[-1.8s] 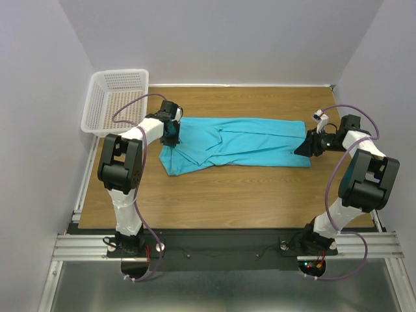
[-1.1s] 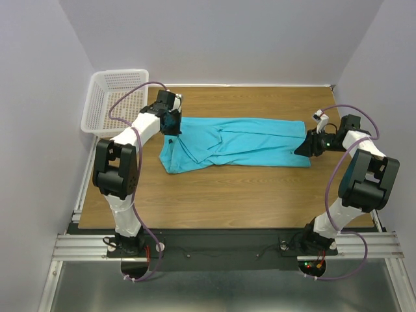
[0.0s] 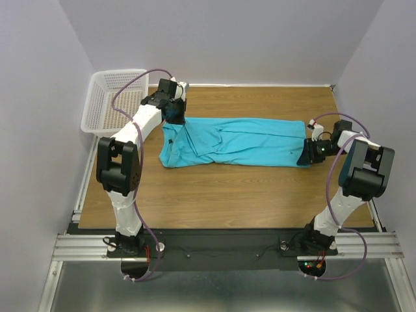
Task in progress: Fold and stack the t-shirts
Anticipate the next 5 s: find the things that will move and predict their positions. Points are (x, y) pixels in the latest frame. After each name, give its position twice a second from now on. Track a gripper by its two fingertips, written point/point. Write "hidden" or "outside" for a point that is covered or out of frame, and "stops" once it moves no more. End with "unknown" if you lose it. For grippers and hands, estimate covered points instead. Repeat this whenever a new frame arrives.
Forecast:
robot's left gripper: (184, 123)/(184, 123) (185, 116)/(185, 116) (186, 118)/(186, 118) (188, 115)/(188, 115) (189, 118)/(189, 118) (178, 112)/(191, 115) (155, 146)/(169, 143) (161, 159)/(171, 153) (160, 163)/(169, 156) (156, 165)/(166, 157) (156, 165)/(166, 158)
robot's right gripper: (297, 163)/(300, 163) (299, 164)/(301, 164) (300, 164)/(301, 164) (300, 164)/(301, 164) (300, 164)/(301, 164) (299, 164)/(301, 164) (298, 157)/(303, 156) (239, 144)/(241, 137) (199, 152)/(201, 143) (202, 147)/(203, 144) (204, 137)/(204, 137)

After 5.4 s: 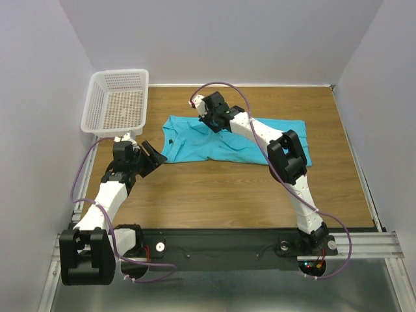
robot's left gripper: (156, 165)/(166, 158) (156, 166)/(166, 159) (159, 172)/(169, 165) (162, 163)/(169, 158) (167, 158)/(167, 158) (168, 157)/(168, 157) (168, 157)/(168, 157) (166, 158)/(167, 157) (160, 159)/(161, 158) (155, 161)/(161, 157) (155, 139)/(165, 135)
robot's right gripper: (214, 126)/(215, 125) (217, 123)/(220, 120) (241, 127)/(248, 120) (296, 146)/(305, 145) (305, 159)/(314, 160) (303, 166)/(311, 168) (306, 162)/(311, 163) (310, 165)/(310, 165) (317, 168)/(317, 168) (316, 163)/(323, 164) (299, 151)/(305, 151)

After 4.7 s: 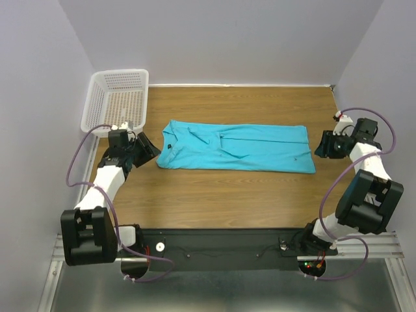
robot's left gripper: (150, 157)/(160, 151) (168, 138)/(177, 136) (182, 130)/(187, 129) (192, 136)/(192, 136) (196, 136)/(196, 136) (201, 131)/(201, 131) (203, 127)/(206, 126) (183, 116)/(190, 115) (167, 144)/(174, 142) (170, 145)/(177, 144) (173, 153)/(180, 152)
robot's right gripper: (315, 152)/(323, 153) (295, 153)/(301, 152) (294, 153)/(300, 153) (295, 153)/(300, 153) (295, 153)/(300, 153) (295, 153)/(301, 153) (295, 153)/(301, 153) (277, 145)/(283, 143) (221, 129)/(227, 128) (215, 129)/(222, 127) (212, 134)/(217, 132)

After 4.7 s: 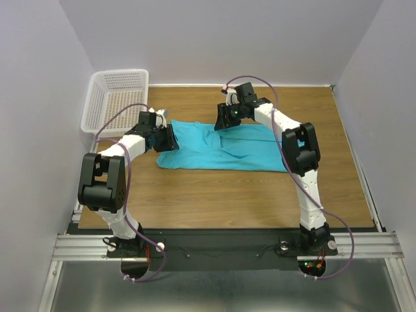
robot's left gripper: (172, 149)/(179, 148) (173, 153)/(180, 152) (174, 153)/(180, 152) (174, 154)/(180, 153) (174, 154)/(180, 153) (174, 154)/(180, 153) (174, 154)/(181, 153) (164, 135)/(176, 133) (159, 169)/(170, 161) (164, 174)/(172, 164) (165, 173)/(169, 164)
robot's right gripper: (214, 130)/(221, 128) (212, 133)/(217, 132) (215, 132)/(219, 132) (217, 133)/(217, 133) (220, 128)/(220, 128) (225, 132)/(225, 132) (225, 131)/(231, 129) (255, 119)/(262, 114) (277, 132)/(285, 127) (292, 124)/(300, 120) (286, 130)/(292, 127)

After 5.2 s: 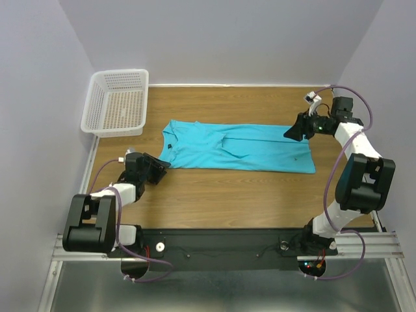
turquoise t-shirt: (235, 147) (234, 147) (231, 148) (229, 148) (229, 148) (229, 148) (228, 148) (232, 143) (248, 139) (262, 141) (265, 143)
robot's left gripper: (165, 171)/(169, 164) (161, 165)/(161, 165) (150, 168)/(154, 160) (143, 160)/(151, 151) (145, 165)/(154, 156) (146, 166)/(154, 157) (146, 166)/(154, 156) (146, 166)/(154, 157) (148, 166)/(157, 157) (158, 166)/(166, 158) (211, 174)/(219, 168)
robot's right gripper: (284, 134)/(290, 131) (278, 133)/(283, 129) (261, 133)/(267, 128) (210, 127)/(220, 120) (199, 128)/(210, 123) (198, 130)/(205, 126) (200, 130)/(201, 130) (203, 126)/(203, 126) (238, 110)/(238, 110) (257, 109)/(266, 111) (275, 110)/(293, 106)

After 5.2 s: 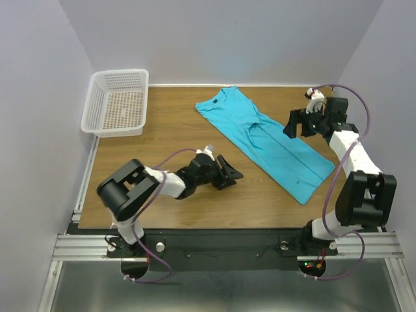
turquoise t-shirt: (265, 143) (265, 143) (265, 143) (260, 147) (253, 151) (242, 155) (233, 159) stops
robot's left gripper: (235, 180)/(242, 174) (254, 177)/(259, 169) (258, 165)/(261, 160) (255, 162)/(255, 162) (231, 172)/(231, 172) (202, 168)/(206, 165) (185, 153)/(195, 149) (194, 109)/(202, 106) (192, 108)/(197, 105) (195, 105)/(200, 102) (195, 104)/(198, 102)
robot's right gripper: (283, 131)/(300, 127) (294, 131)/(312, 128) (294, 134)/(311, 132) (294, 134)/(311, 132) (292, 134)/(309, 131) (285, 142)/(298, 137) (269, 137)/(280, 131) (263, 125)/(275, 121) (262, 140)/(272, 137) (264, 170)/(273, 167) (264, 170)/(273, 167)

